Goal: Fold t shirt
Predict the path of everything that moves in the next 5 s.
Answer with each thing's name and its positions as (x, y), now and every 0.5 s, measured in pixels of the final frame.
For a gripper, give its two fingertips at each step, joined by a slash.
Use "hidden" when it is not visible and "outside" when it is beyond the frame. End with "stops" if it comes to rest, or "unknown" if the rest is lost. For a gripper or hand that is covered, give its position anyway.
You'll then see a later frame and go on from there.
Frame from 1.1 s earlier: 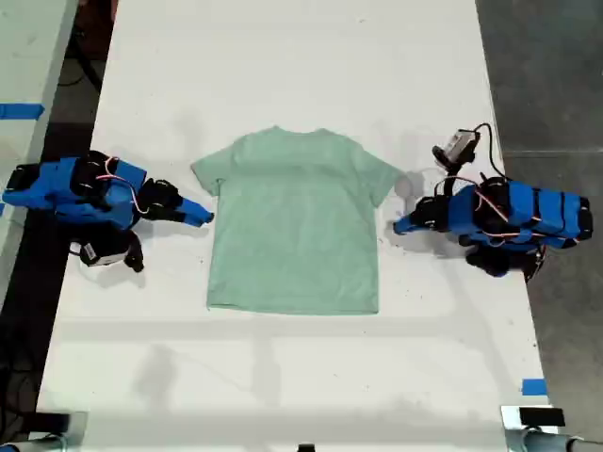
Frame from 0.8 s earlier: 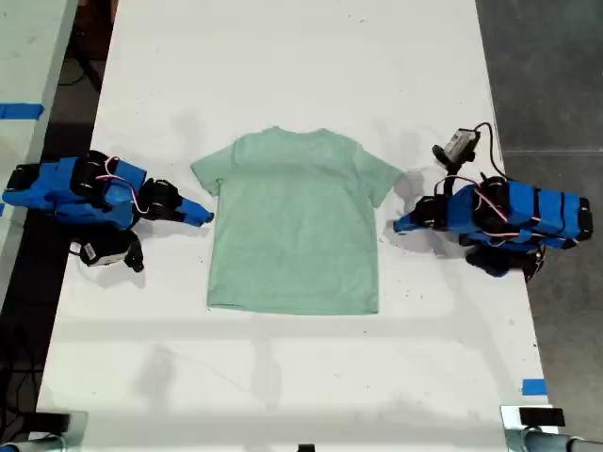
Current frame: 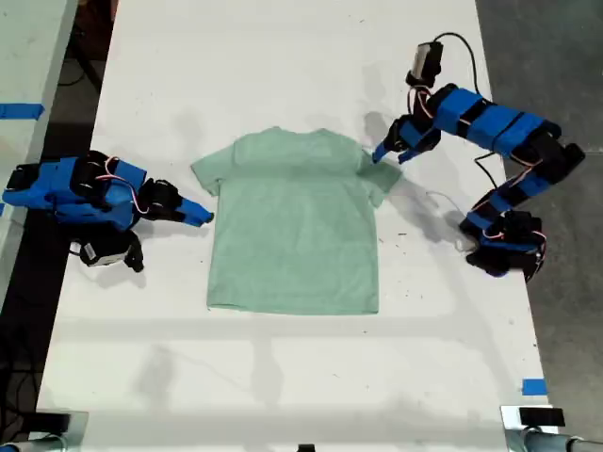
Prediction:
light green t-shirt: (295, 221) (299, 221) (317, 217) (312, 219) stops
robot's right gripper: (397, 153)/(415, 156) (406, 169)/(417, 171) (420, 152)/(422, 152) (342, 173)/(344, 173) (336, 177)/(354, 174) (390, 194)/(392, 195) (402, 216)/(404, 217) stops

